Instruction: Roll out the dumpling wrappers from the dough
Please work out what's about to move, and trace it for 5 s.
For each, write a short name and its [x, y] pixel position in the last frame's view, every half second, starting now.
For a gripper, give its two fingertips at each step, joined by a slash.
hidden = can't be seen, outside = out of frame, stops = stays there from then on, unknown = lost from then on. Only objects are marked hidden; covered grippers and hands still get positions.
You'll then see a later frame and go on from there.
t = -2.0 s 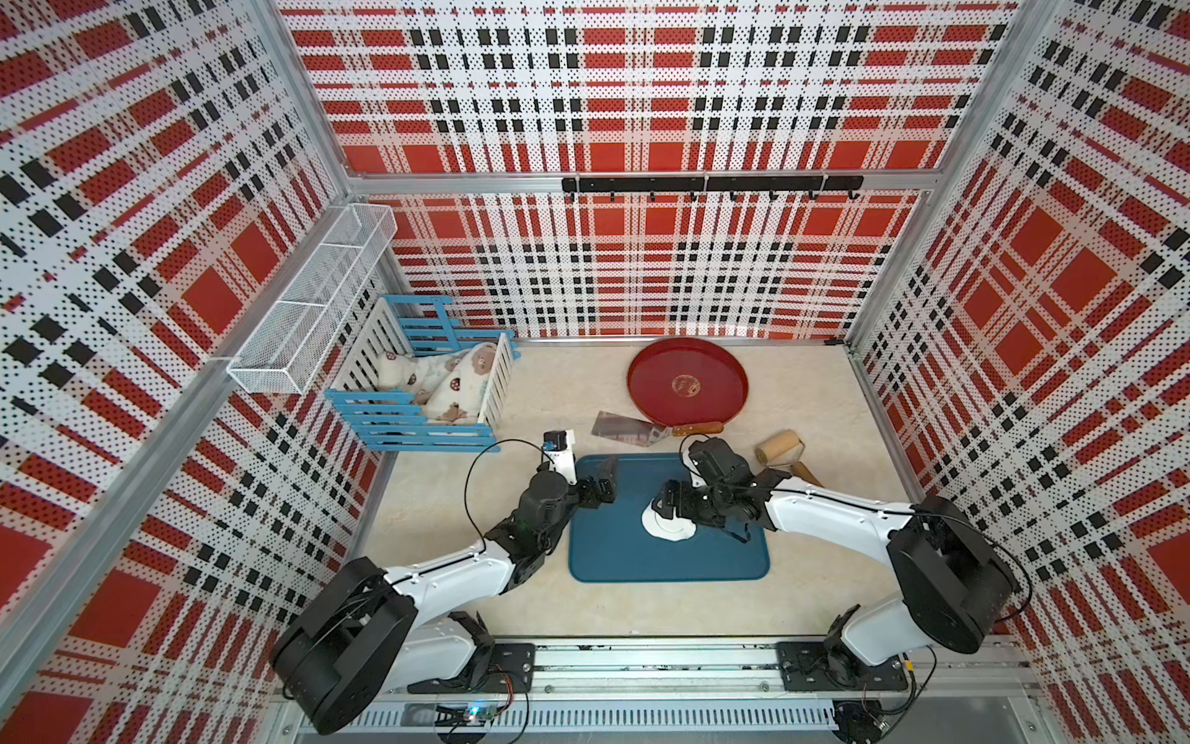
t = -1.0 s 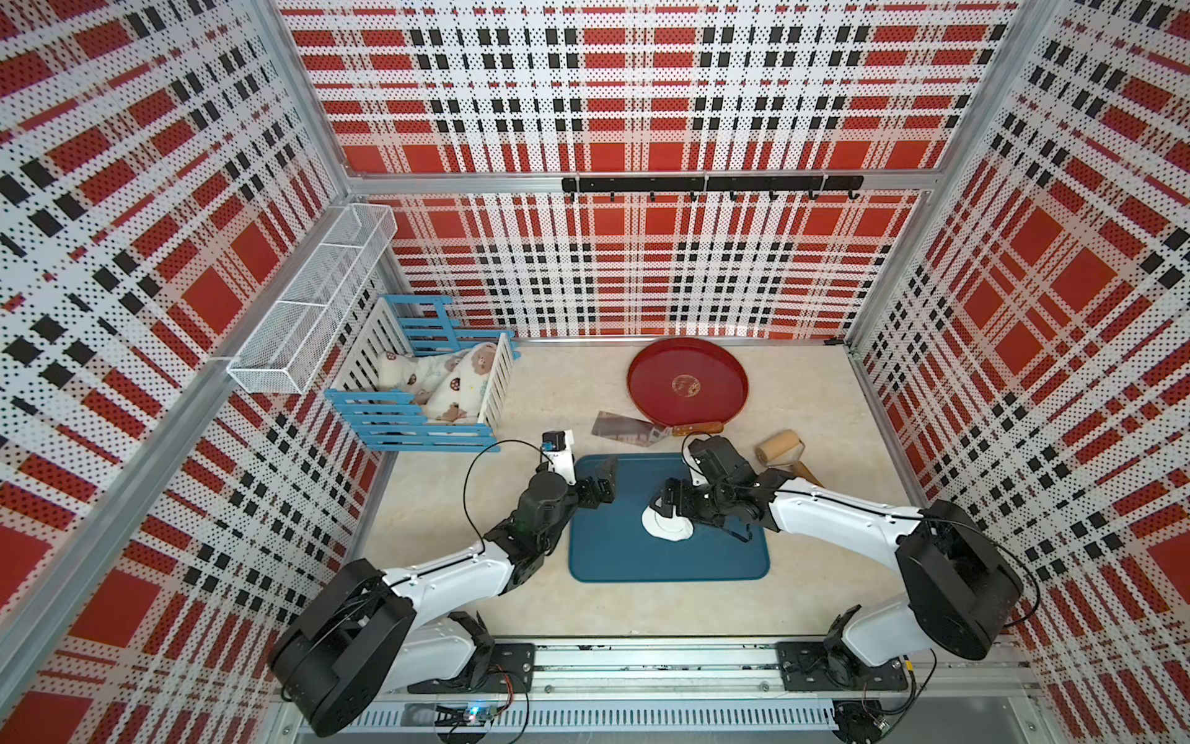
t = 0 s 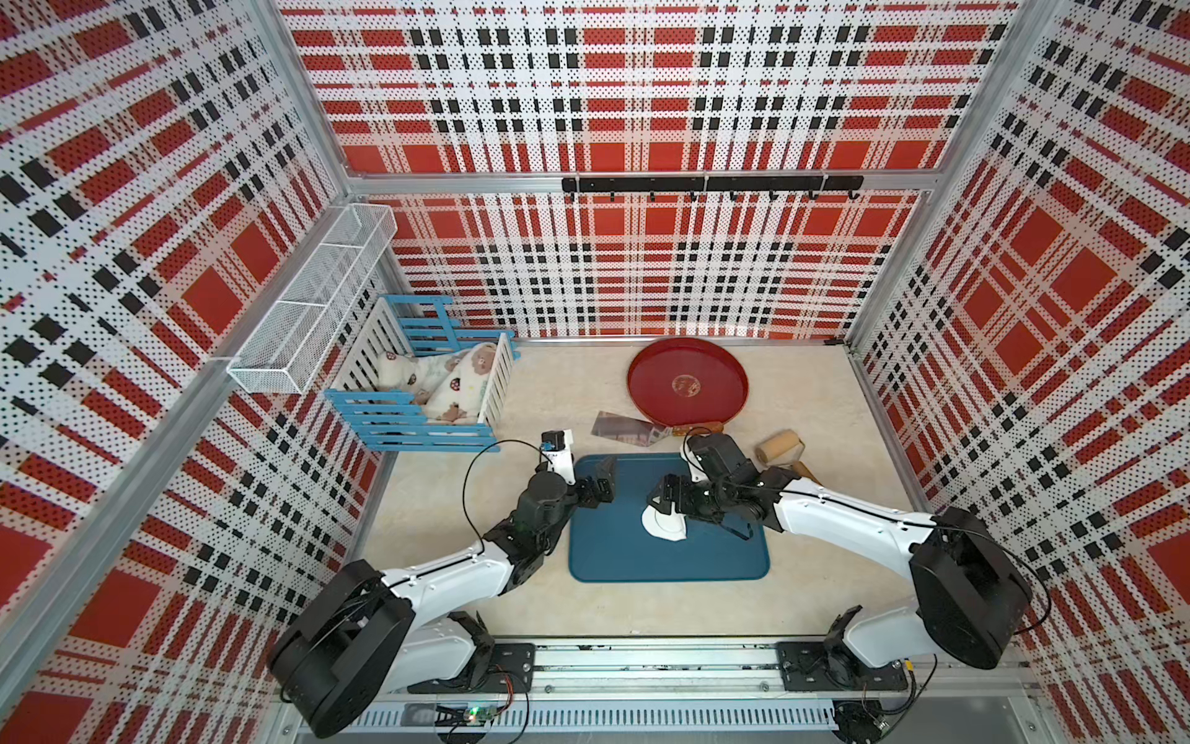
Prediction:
robot's right gripper: [647, 501]/[681, 508] [656, 500]/[691, 507] [673, 504]/[709, 510] [685, 513]/[716, 519] [690, 513]/[710, 519] [693, 516]/[705, 519] [699, 518]/[700, 518] [700, 514]/[709, 516] [702, 513]/[724, 518] [708, 510]/[729, 516] [719, 509]/[740, 516]

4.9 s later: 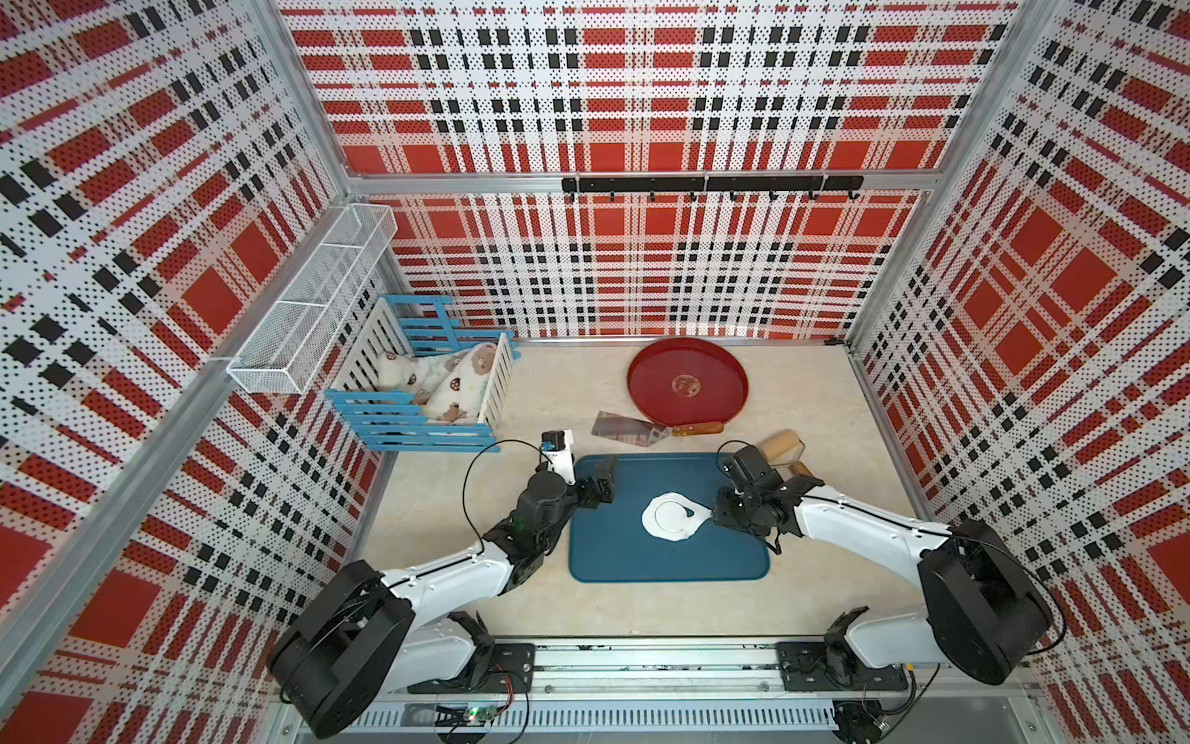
robot's left gripper: [573, 456]/[615, 458] [576, 458]/[616, 460] [617, 486]/[648, 488] [636, 521]/[659, 522] [643, 524]/[665, 524] [644, 525]/[663, 524] [640, 515]/[661, 514] [637, 522]/[661, 521] [644, 521]/[666, 520] [647, 515]/[668, 515] [635, 522]/[658, 521]
robot's right gripper: [714, 511]/[736, 517] [731, 495]/[750, 502] [715, 482]/[733, 486] [731, 475]/[750, 479] stops

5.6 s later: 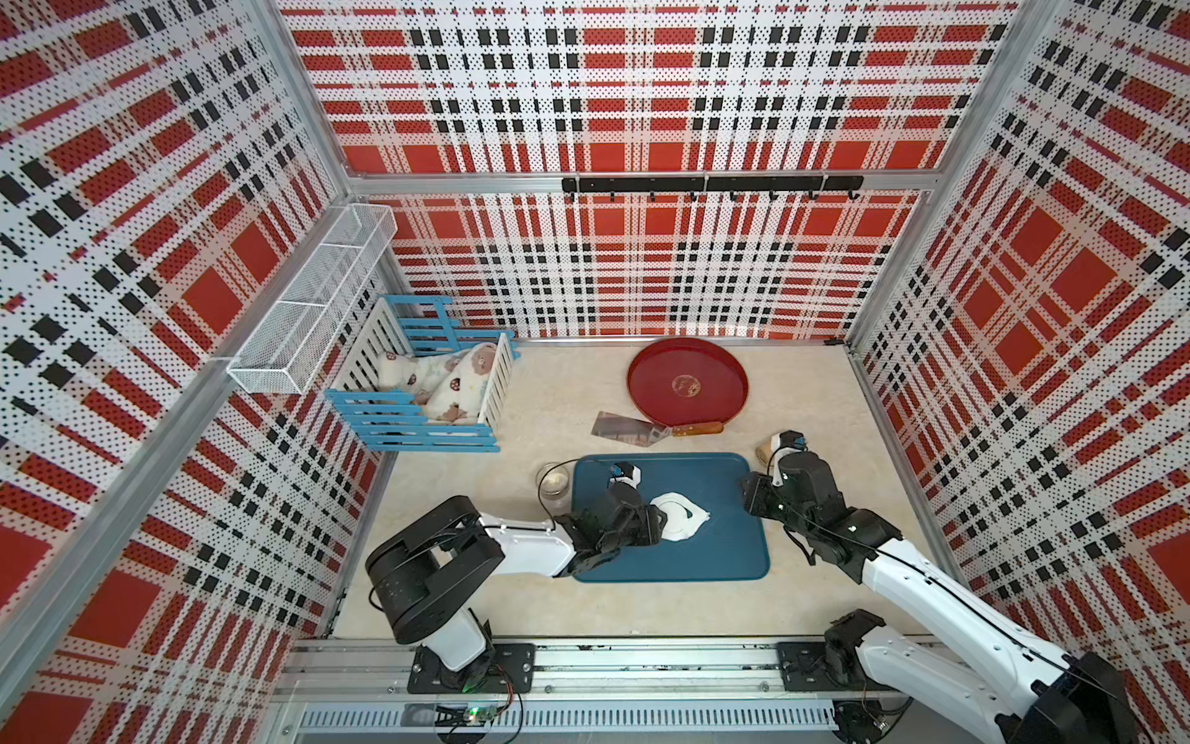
robot's left gripper: [645, 520]/[667, 520] [649, 515]/[670, 514] [582, 477]/[611, 467] [521, 459]/[553, 447] stops
robot's right gripper: [739, 480]/[758, 485] [737, 481]/[757, 485] [688, 487]/[706, 485] [631, 506]/[641, 502] [634, 515]/[644, 511] [636, 520]/[646, 516] stops

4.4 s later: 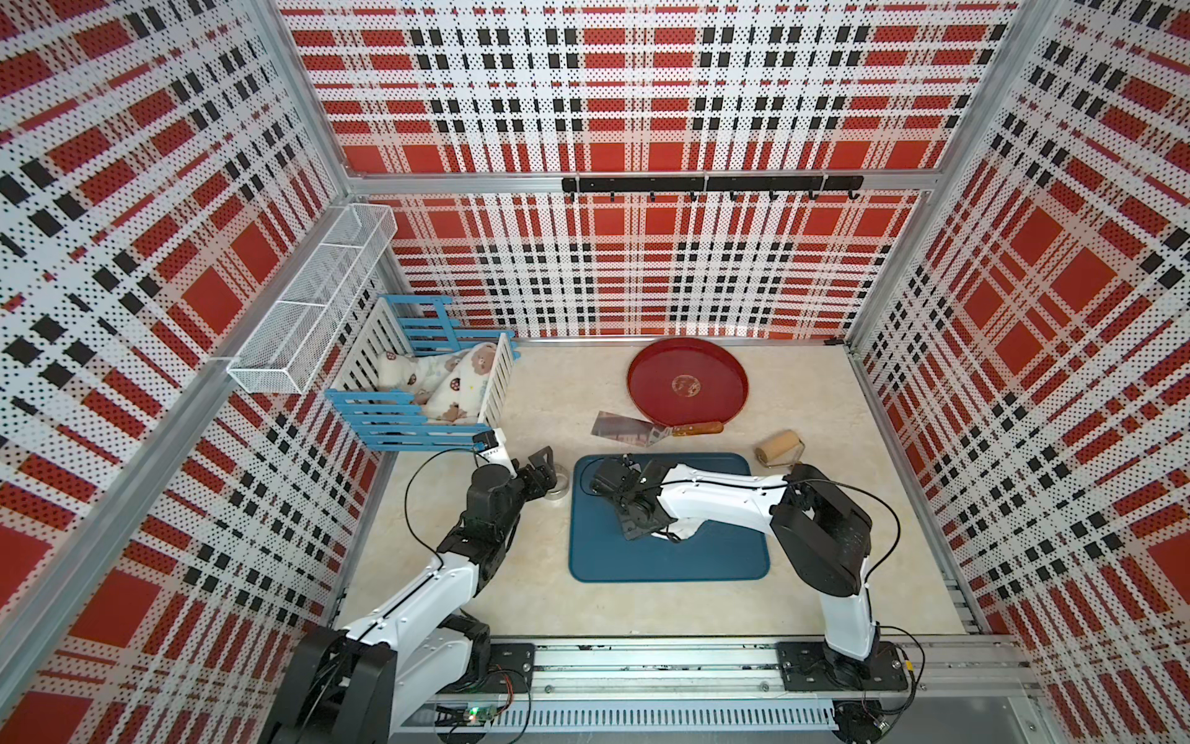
robot's left gripper: [516, 461]/[549, 450] [517, 461]/[549, 450] [517, 461]/[549, 450] [517, 461]/[550, 450] [517, 461]/[549, 450] [517, 461]/[549, 450] [517, 461]/[549, 450] [517, 461]/[549, 450] [523, 460]/[555, 450] [544, 461]/[577, 458] [543, 461]/[577, 458]
robot's right gripper: [643, 520]/[647, 519] [644, 519]/[648, 518] [645, 518]/[649, 517] [647, 514]/[651, 513] [648, 510]/[652, 509] [657, 509]/[661, 508] [673, 507]/[677, 506] [672, 507]/[679, 506] [663, 508]/[673, 505] stops

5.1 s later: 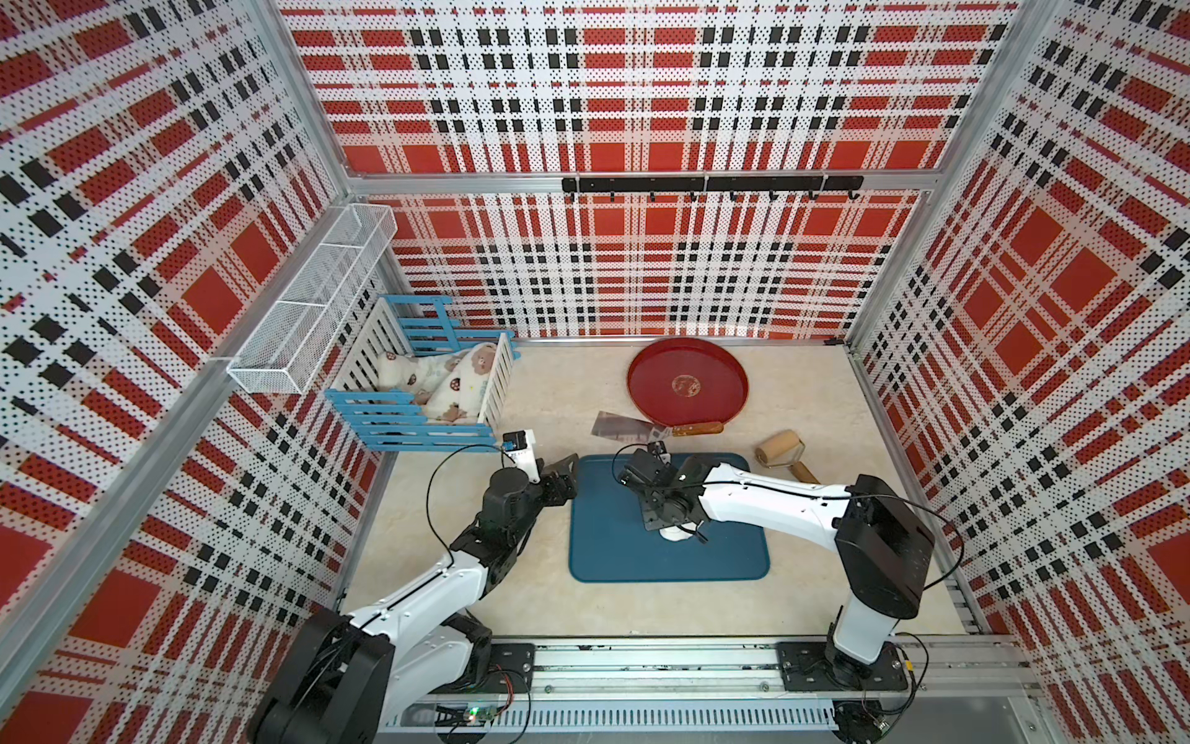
white dough trimming: [681, 519] [681, 519] [681, 519] [681, 519] [683, 519] [685, 519] [687, 517] [690, 515] [697, 508] [704, 503] [711, 497]
robot's right gripper: [657, 511]/[671, 508] [656, 512]/[667, 510] [659, 512]/[663, 511] [661, 513]/[666, 512] [669, 511]/[674, 510] [679, 510]/[684, 510] [693, 507]/[698, 507] [708, 504]/[713, 504] [727, 496]/[732, 496] [739, 489]/[744, 489] [749, 471]/[754, 471]

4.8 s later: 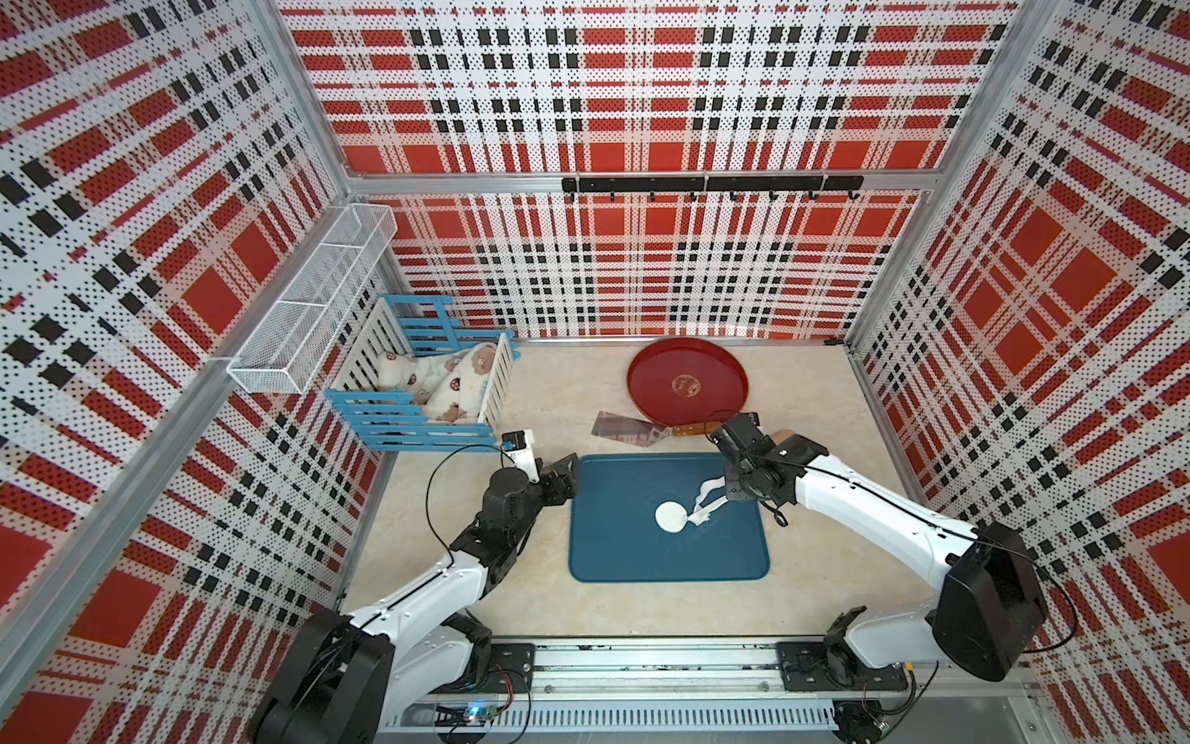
robot's right gripper: [747, 481]/[752, 481] [751, 459]/[756, 459] [744, 455]/[749, 455] [740, 458]/[747, 458] [732, 466]/[742, 466] [724, 476]/[738, 477] [709, 486]/[724, 487] [687, 502]/[710, 502] stops

